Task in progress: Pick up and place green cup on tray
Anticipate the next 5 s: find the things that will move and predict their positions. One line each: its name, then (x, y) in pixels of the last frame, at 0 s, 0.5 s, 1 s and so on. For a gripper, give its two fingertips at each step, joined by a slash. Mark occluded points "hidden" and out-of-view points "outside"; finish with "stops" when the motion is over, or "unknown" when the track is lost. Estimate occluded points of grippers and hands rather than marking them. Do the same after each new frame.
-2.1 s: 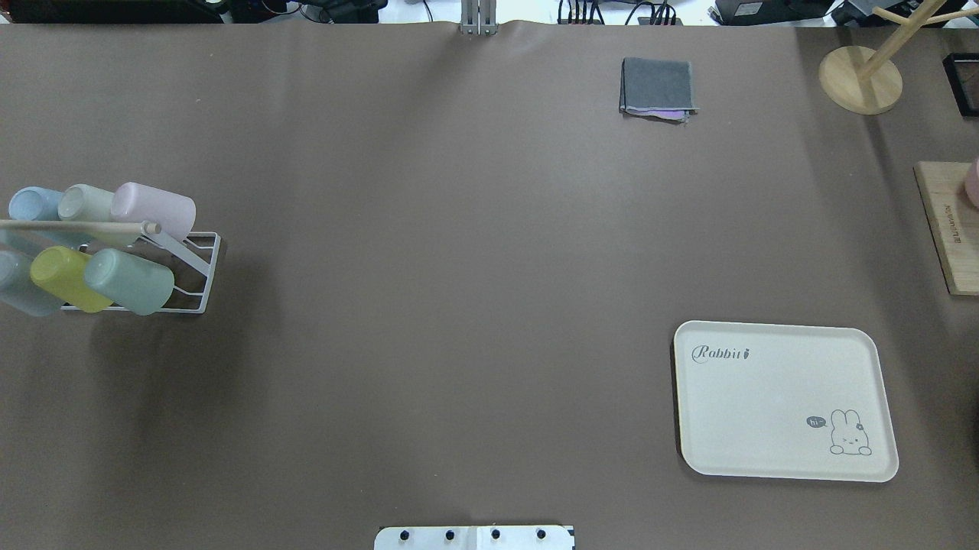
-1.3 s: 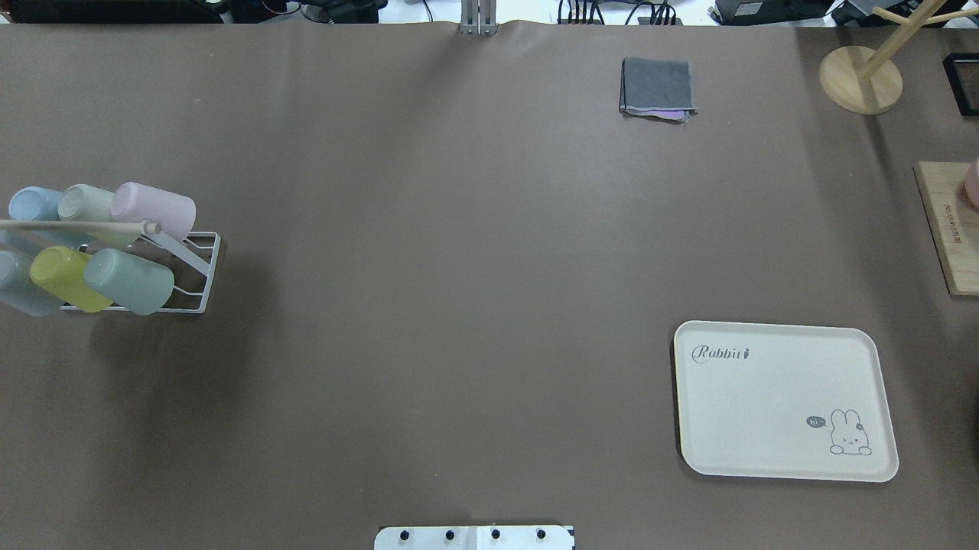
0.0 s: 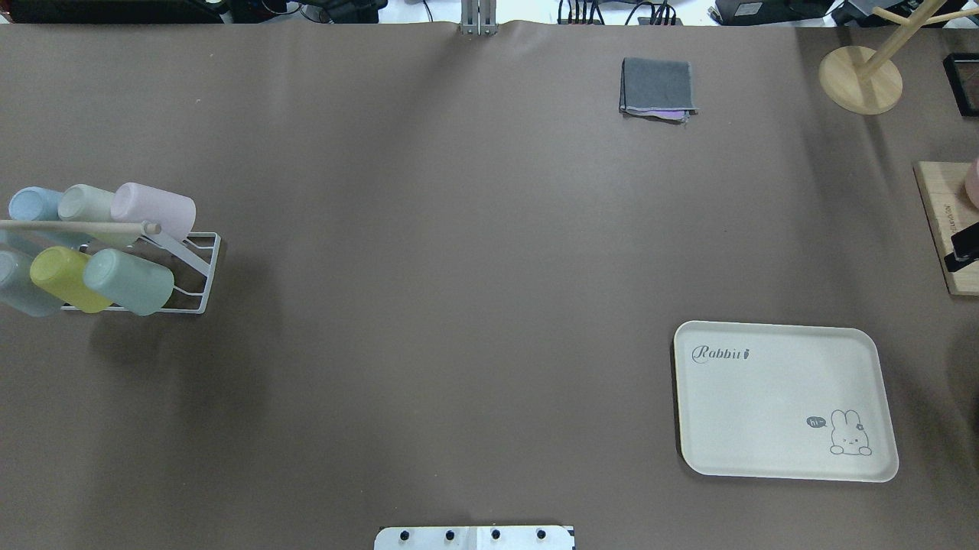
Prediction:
robot's left gripper: outside outside/(37, 244) outside/(67, 257) (22, 280)/(95, 299) (68, 320)/(134, 344) (99, 345)/(161, 374) (118, 371)/(175, 408) (108, 378)/(162, 423) (107, 350)/(143, 405) (90, 321)/(100, 375) (106, 311)/(88, 357)
robot's right gripper: (951, 266)/outside (928, 284)/outside (906, 292)/(969, 293) (881, 312)/(940, 317) (885, 349)/(945, 354) (876, 368)/(937, 373) (866, 375)/(921, 380) (863, 381)/(905, 384) (869, 386)/(900, 388) (872, 388)/(897, 389) (865, 383)/(889, 384)

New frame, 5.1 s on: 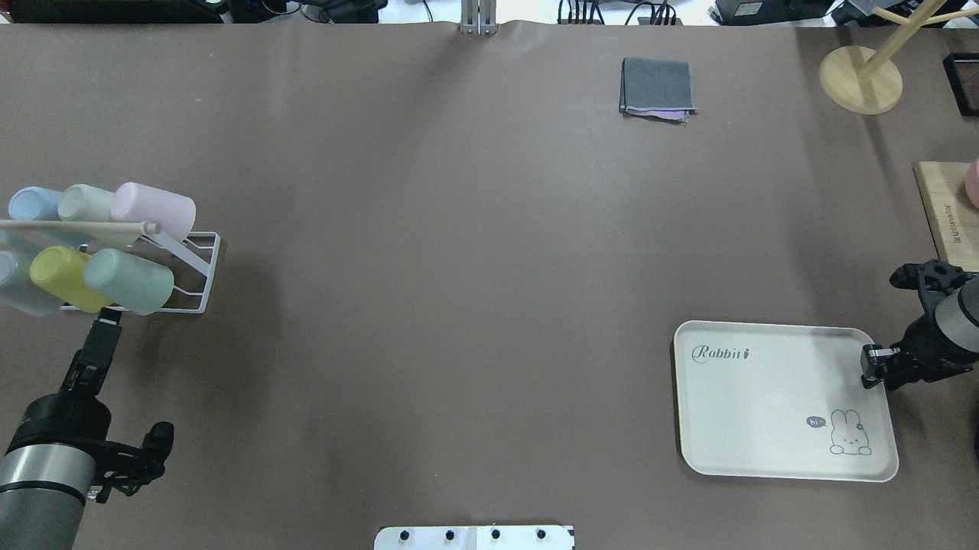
white rabbit tray: (785, 400) (785, 400) (785, 400) (783, 399) (781, 398) (774, 395) (754, 379) (724, 339) (678, 304) (605, 284) (533, 264)
robot's left gripper: (110, 312)/(89, 356) (130, 314)/(88, 349) (130, 318)/(84, 349) (140, 318)/(94, 348) (150, 314)/(103, 342) (153, 307)/(107, 334) (154, 296)/(109, 324) (161, 287)/(117, 315) (159, 282)/(117, 311) (162, 279)/(118, 307) (167, 274)/(120, 300)
robot's right gripper: (865, 383)/(888, 384) (868, 383)/(883, 384) (869, 382)/(883, 383) (872, 383)/(879, 383) (874, 383)/(878, 383) (870, 379)/(874, 380) (857, 362)/(861, 362) (830, 319)/(833, 320) (803, 281)/(806, 282) (722, 249)/(725, 249) (637, 242)/(640, 243)

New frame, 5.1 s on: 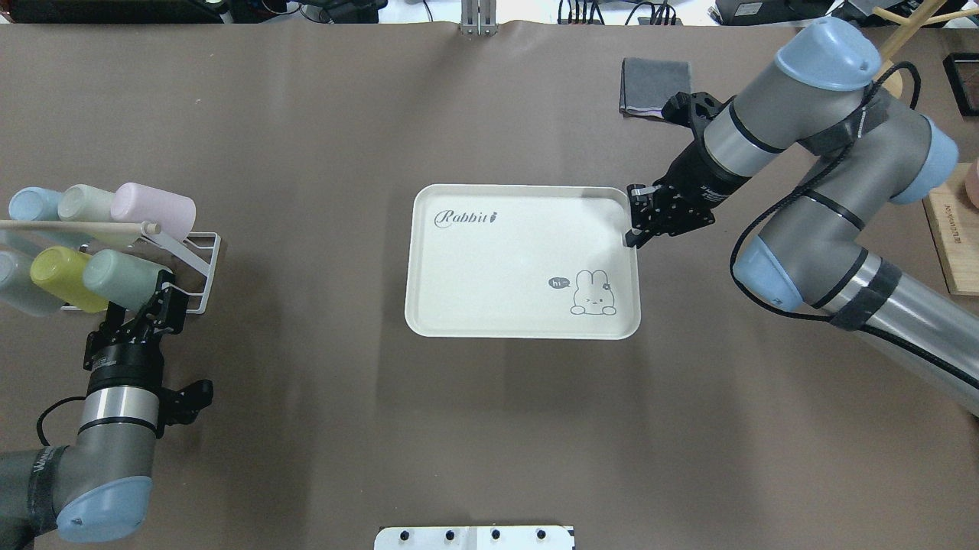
green cup: (127, 281) (125, 280) (125, 279) (127, 276) (130, 273) (114, 268) (93, 262) (102, 258) (119, 253) (136, 249) (191, 264)
white rabbit tray: (523, 261) (472, 264) (435, 269) (432, 279) (430, 289) stops
robot's left gripper: (166, 273)/(119, 299) (162, 270)/(117, 296) (163, 268)/(120, 294) (162, 268)/(129, 288) (164, 264)/(132, 284) (154, 258)/(121, 279) (133, 253)/(100, 275) (117, 245)/(85, 269) (117, 232)/(90, 259) (166, 231)/(164, 261) (192, 241)/(221, 274)
robot's right gripper: (628, 242)/(631, 242) (564, 238)/(566, 238) (531, 249)/(534, 249) (525, 259)/(530, 259) (524, 254)/(539, 256) (562, 209)/(608, 219) (668, 190)/(718, 200) (735, 180)/(785, 188) (851, 159)/(901, 164) (917, 166)/(968, 170) (965, 174)/outside

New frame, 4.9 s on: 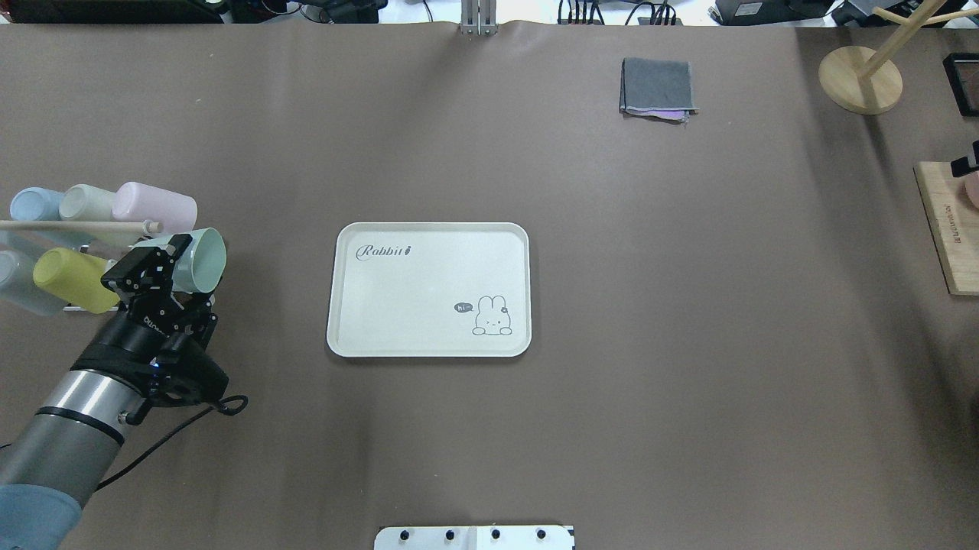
green cup: (181, 261) (262, 280) (377, 279) (389, 269) (401, 259) stops
robot's left gripper: (188, 238)/(213, 272) (245, 259)/(288, 283) (357, 265)/(398, 277) (403, 245)/(444, 253) (396, 245)/(436, 253) (385, 243)/(428, 252) (385, 243)/(430, 252) (384, 244)/(430, 253) (382, 245)/(431, 255) (381, 246)/(433, 256) (378, 235)/(435, 245)
robot's right gripper: (955, 171)/outside outside outside outside outside outside stops

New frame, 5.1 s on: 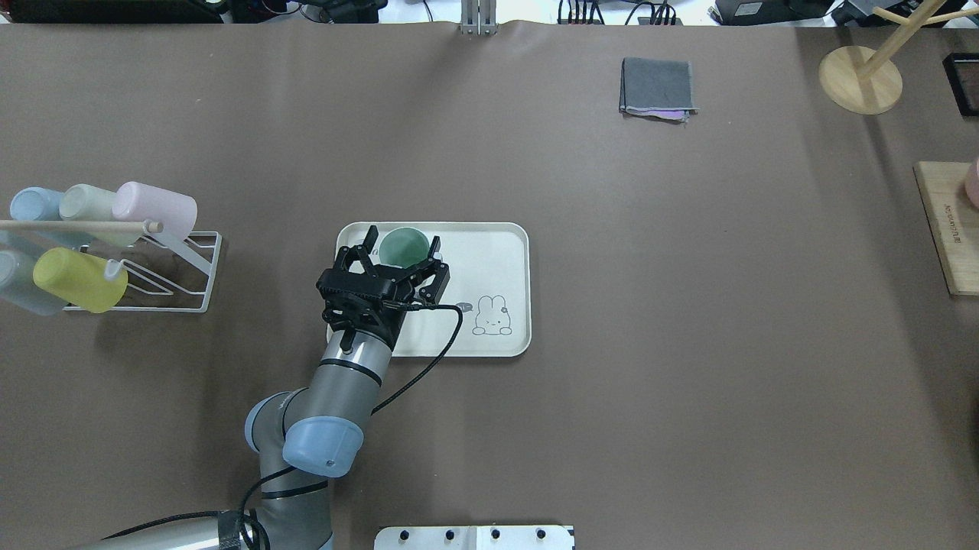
robot's left gripper: (377, 230)/(434, 241) (337, 192)/(399, 210) (236, 117)/(300, 144) outside/(99, 19) outside outside outside outside outside outside outside

